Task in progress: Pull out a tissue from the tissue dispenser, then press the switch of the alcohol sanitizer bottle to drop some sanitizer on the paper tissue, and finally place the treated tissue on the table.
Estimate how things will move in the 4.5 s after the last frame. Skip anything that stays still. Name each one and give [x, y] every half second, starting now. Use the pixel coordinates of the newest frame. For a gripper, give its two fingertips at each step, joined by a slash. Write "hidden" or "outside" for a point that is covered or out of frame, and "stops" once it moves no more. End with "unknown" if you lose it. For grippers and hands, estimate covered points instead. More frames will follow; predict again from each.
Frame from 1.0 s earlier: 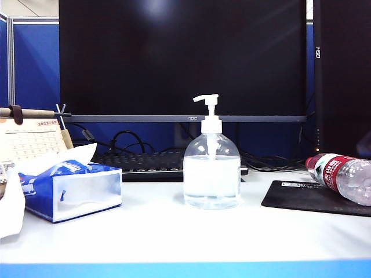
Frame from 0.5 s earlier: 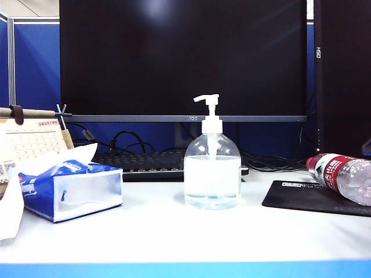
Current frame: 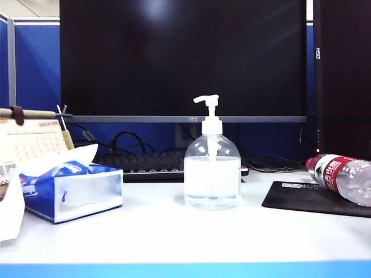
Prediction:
robot's right gripper: outside [348, 132]/[350, 133] outside outside outside [354, 158]/[357, 159] [365, 172]/[367, 172] [359, 114]/[361, 114] outside outside

